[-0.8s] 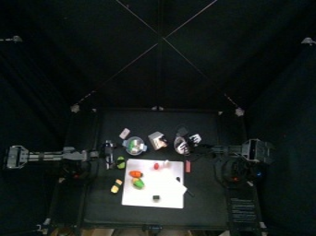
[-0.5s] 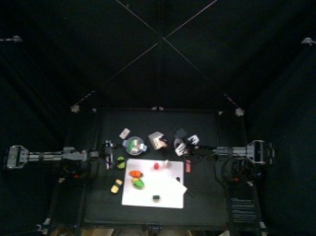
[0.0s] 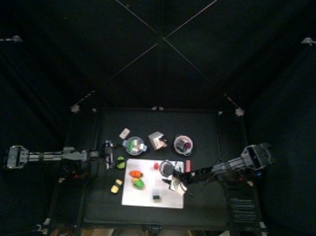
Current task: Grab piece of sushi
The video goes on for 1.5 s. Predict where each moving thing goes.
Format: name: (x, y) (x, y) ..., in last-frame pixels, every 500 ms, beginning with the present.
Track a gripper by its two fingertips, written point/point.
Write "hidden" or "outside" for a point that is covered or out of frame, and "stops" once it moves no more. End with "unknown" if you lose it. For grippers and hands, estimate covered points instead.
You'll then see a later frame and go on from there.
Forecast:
robot's right gripper: (163, 173)/(167, 164) (154, 198)/(155, 186) (153, 203)/(155, 192) (153, 206)/(155, 195)

